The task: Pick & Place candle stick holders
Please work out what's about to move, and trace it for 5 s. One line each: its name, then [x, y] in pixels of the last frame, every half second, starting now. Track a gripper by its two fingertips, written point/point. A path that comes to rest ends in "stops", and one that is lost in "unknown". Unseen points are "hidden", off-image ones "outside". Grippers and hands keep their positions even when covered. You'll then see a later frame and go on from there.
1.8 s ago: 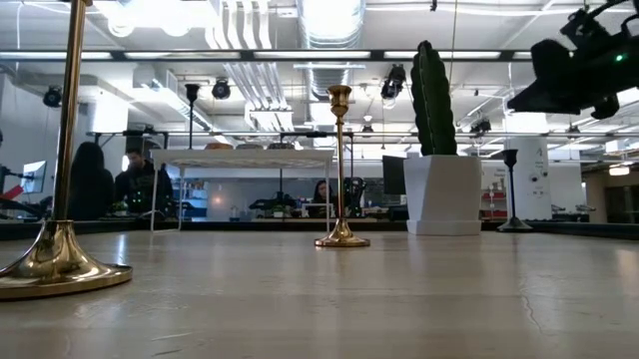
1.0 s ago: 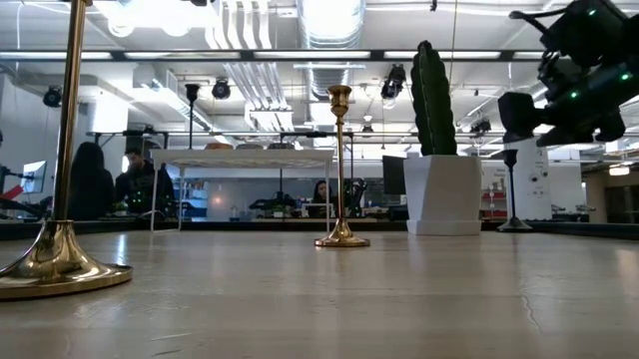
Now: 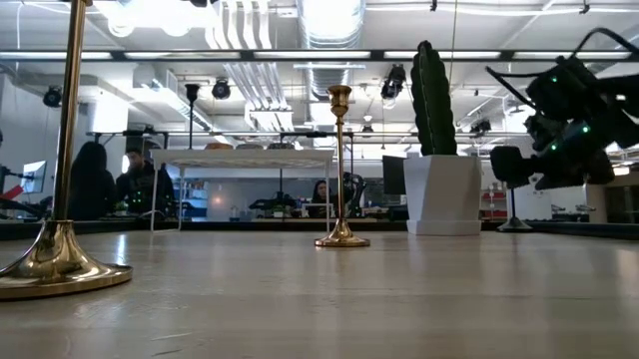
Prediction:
cactus in white pot: [440, 152] [440, 152] [434, 152] [432, 153] [432, 153] [426, 153] stops
robot's right gripper: [508, 186]/[534, 187] [507, 191]/[529, 190] [494, 187]/[516, 189] [503, 184]/[520, 185] [514, 186]/[514, 186] [488, 176]/[489, 176] [494, 146]/[495, 146] [495, 168]/[516, 168] [496, 179]/[521, 178] [502, 183]/[518, 182] [511, 183]/[511, 183]

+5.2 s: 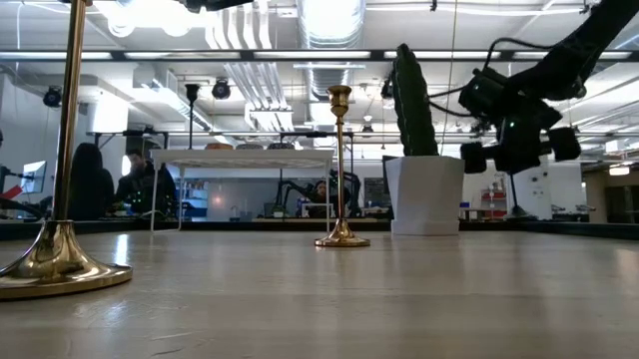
black candlestick holder: [513, 183] [513, 130] [484, 48] [422, 27] [360, 6] [337, 4] [334, 3] [334, 3] [334, 4] [332, 6] [335, 23]
robot's left gripper: outside [255, 0]/outside [256, 3]/outside [277, 5]/outside outside outside outside outside outside outside outside
robot's right gripper: [509, 173]/[509, 173] [507, 123]/[507, 123] [487, 32]/[487, 32] outside outside outside outside outside outside outside [455, 15]/[464, 24]

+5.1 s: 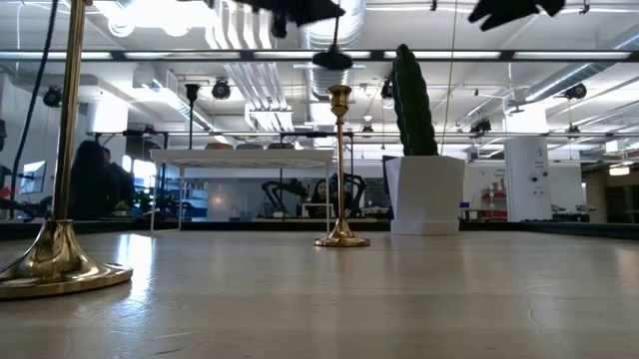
black candlestick holder: [335, 27] [332, 82] [324, 105] [317, 119] [310, 123] stops
robot's left gripper: [342, 9]/[343, 9] [336, 73]/[337, 73] [327, 100]/[327, 100] [317, 115]/[318, 115] [311, 120]/[311, 120] [311, 118]/[311, 118] [316, 123]/[316, 123] [317, 122]/[325, 120] [311, 121]/[328, 115] [312, 92]/[328, 82] [279, 33]/[290, 16]
robot's right gripper: [469, 21]/[479, 29] [501, 54]/[512, 61] [500, 62]/[511, 68] [500, 62]/[511, 68] [500, 62]/[510, 67] stops

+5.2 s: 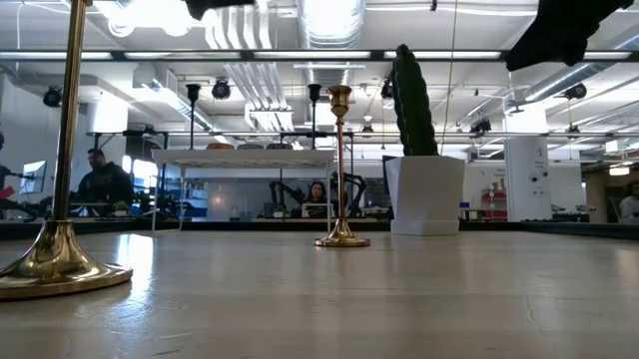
robot's left gripper: [258, 4]/outside outside outside outside outside stops
robot's right gripper: [505, 63]/[507, 69] [535, 31]/[533, 36] outside outside outside outside outside outside outside outside outside

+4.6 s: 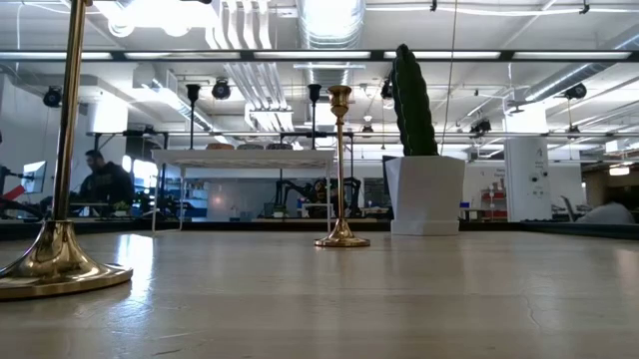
brass candlestick holder: hidden hidden [589, 88] [475, 72] [333, 53] [266, 45] [249, 44] [239, 41] [241, 42] [243, 45] [234, 43]
robot's left gripper: outside outside outside outside outside [278, 0]/outside outside outside outside outside outside

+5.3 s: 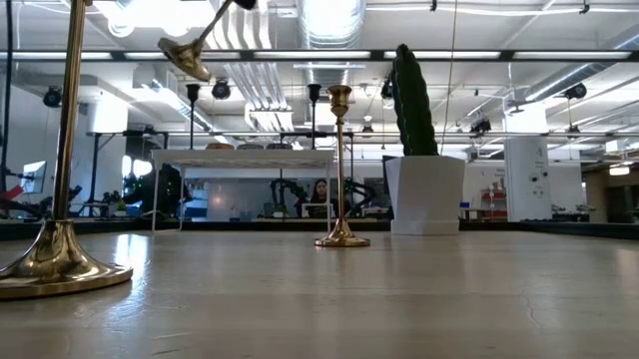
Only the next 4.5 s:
brass candlestick holder: [212, 24] [234, 18] [213, 39] [208, 71] [204, 93] [203, 106] [203, 113] stops
robot's left gripper: outside outside [226, 3]/[227, 2] [212, 41]/[213, 41] [217, 73]/[218, 73] [213, 82]/[214, 81] [212, 91]/[213, 91] [213, 91]/[213, 91] [212, 92]/[218, 91] [204, 95]/[216, 94]
robot's right gripper: outside outside [472, 61]/[472, 61] [467, 77]/[467, 77] stops

